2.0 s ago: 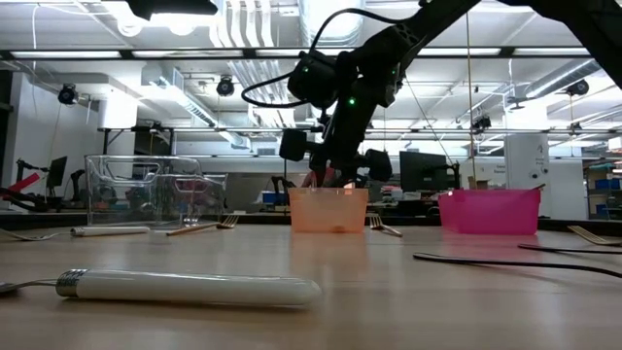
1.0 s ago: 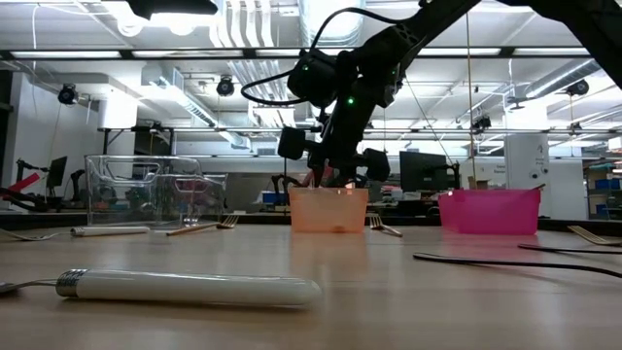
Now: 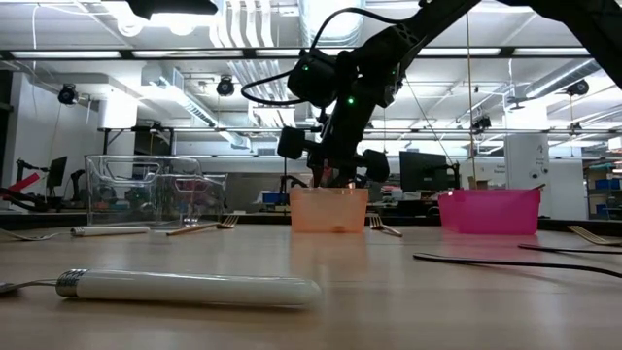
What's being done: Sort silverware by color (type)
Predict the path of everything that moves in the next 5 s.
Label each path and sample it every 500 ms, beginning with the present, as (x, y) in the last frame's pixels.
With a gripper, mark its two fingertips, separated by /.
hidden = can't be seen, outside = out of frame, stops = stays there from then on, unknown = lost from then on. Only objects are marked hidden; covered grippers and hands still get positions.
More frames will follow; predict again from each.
copper fork: (326, 204) (326, 204) (327, 204) (328, 209) (331, 223) stops
robot's left gripper: (214, 8)/(214, 9) (214, 8)/(214, 9) (214, 8)/(214, 9) (214, 8)/(214, 9) (214, 8)/(214, 9) (214, 8)/(214, 9) (214, 8)/(214, 9) (214, 7)/(214, 8) outside outside (309, 24)/(310, 24)
robot's right gripper: (316, 188)/(321, 189) (314, 186)/(320, 188) (315, 187)/(320, 188) (315, 186)/(321, 188) (312, 185)/(324, 189) (310, 184)/(326, 189) (306, 172)/(323, 175) (328, 147)/(336, 142) (373, 96)/(374, 94) (402, 76)/(400, 71) (408, 70)/(404, 68)

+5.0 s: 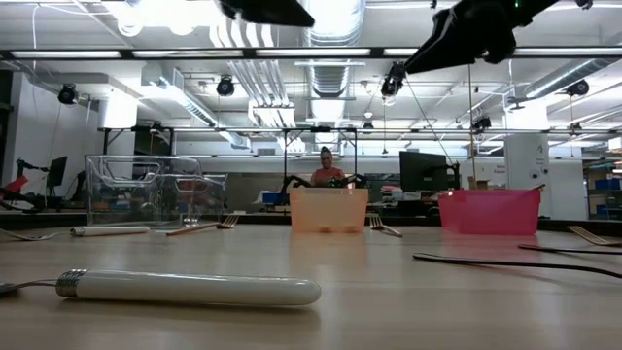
robot's left gripper: (309, 24)/(310, 24) (337, 103)/(338, 104) (334, 162)/(334, 163) (328, 172)/(329, 172) (329, 183)/(330, 183) (324, 192)/(324, 193) (320, 202)/(320, 202) (332, 182)/(332, 182) (312, 217)/(312, 217) (314, 215)/(314, 215) (324, 213)/(324, 213)
robot's right gripper: (408, 70)/(404, 68) (417, 86)/(412, 82) (421, 75)/(416, 71) (421, 75)/(416, 72) (422, 77)/(417, 73) (422, 78)/(417, 74) (422, 77)/(417, 73) (422, 79)/(417, 75) (422, 94)/(418, 89) stops

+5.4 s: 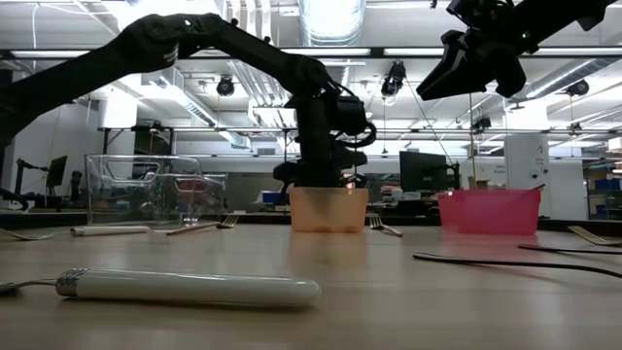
robot's left gripper: (322, 213)/(322, 213) (328, 211)/(328, 211) (323, 212)/(323, 212) (324, 212)/(324, 212) (329, 210)/(329, 210) (339, 154)/(339, 154) (339, 81)/(339, 81) (296, 114)/(296, 114) (255, 150)/(255, 150) (262, 149)/(262, 149) (281, 140)/(281, 140)
robot's right gripper: (422, 97)/(417, 92) (422, 97)/(418, 92) (422, 97)/(418, 92) (422, 97)/(418, 92) (422, 97)/(418, 92) (422, 97)/(418, 93) (421, 96)/(421, 98) (426, 104)/(429, 110) (423, 97)/(425, 104) (456, 108)/(456, 125) (590, 207)/(594, 217)

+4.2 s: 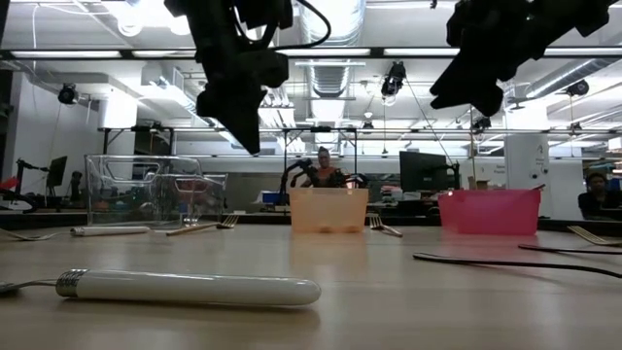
black fork: (585, 250) (585, 250) (585, 250) (583, 250) (582, 251) (570, 252) (507, 210) (470, 178) (427, 156) (410, 144) (402, 135)
robot's left gripper: (254, 152)/(254, 152) (268, 147)/(268, 147) (301, 123)/(301, 123) (306, 83)/(306, 83) (307, 71)/(307, 71) (308, 73)/(308, 73) (354, 48)/(354, 44) (343, 83)/(350, 68) (345, 91)/(353, 74) (369, 136)/(381, 122) (398, 147)/(406, 140)
robot's right gripper: (433, 93)/(433, 105) (506, 153)/(509, 169) (594, 210)/(596, 219) (610, 223)/(607, 225) outside (605, 310)/(603, 309) (500, 203)/(499, 203) (462, 174)/(461, 173) (418, 153)/(418, 153) (405, 144)/(405, 143) (397, 135)/(397, 134)

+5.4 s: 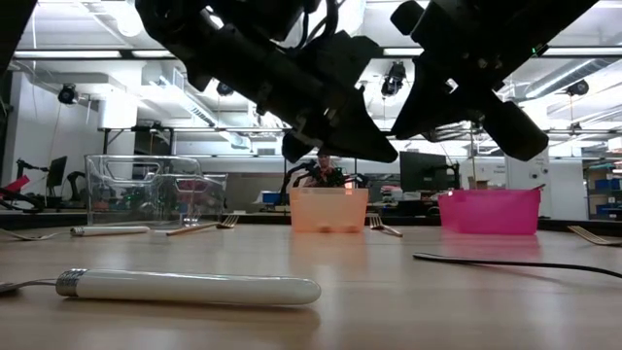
black fork: (406, 132) (408, 126) (403, 92) (404, 63) (406, 73) (401, 86) (395, 100) (374, 85) (363, 79) (359, 92) (356, 89)
robot's left gripper: (395, 151)/(395, 151) (394, 151)/(394, 151) (395, 114)/(395, 114) (396, 106)/(396, 106) (376, 124)/(376, 124) (326, 113)/(328, 107) (353, 81)/(353, 61) (364, 102)/(365, 82) (374, 97)/(374, 92) (378, 81)/(378, 81) (382, 72)/(382, 72)
robot's right gripper: (398, 136)/(396, 133) (399, 129)/(391, 113) (400, 95)/(394, 81) (401, 65)/(398, 58) (406, 73)/(406, 72) (422, 102)/(422, 101) (410, 108)/(409, 108) (375, 76)/(374, 76) (363, 75)/(363, 74) (361, 73)/(355, 66) (363, 64)/(354, 50)

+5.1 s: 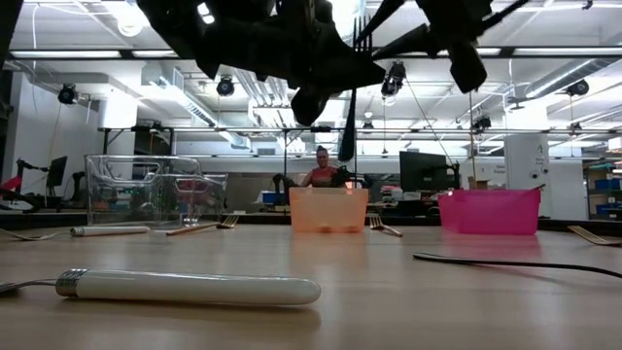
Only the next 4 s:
black fork: (355, 87) (358, 49) (358, 15) (365, 16) (347, 21) (348, 34) (337, 79) (300, 230) (306, 233)
robot's left gripper: (382, 73)/(382, 73) (386, 41)/(386, 41) outside outside outside outside outside (367, 64)/(367, 64) (324, 109)/(324, 109)
robot's right gripper: (366, 57)/(357, 43) (378, 20)/(372, 6) (380, 7)/outside outside (378, 21)/(374, 32) (357, 21)/(354, 34) (336, 44)/(335, 56) (356, 102)/(356, 102) (337, 158)/(337, 158)

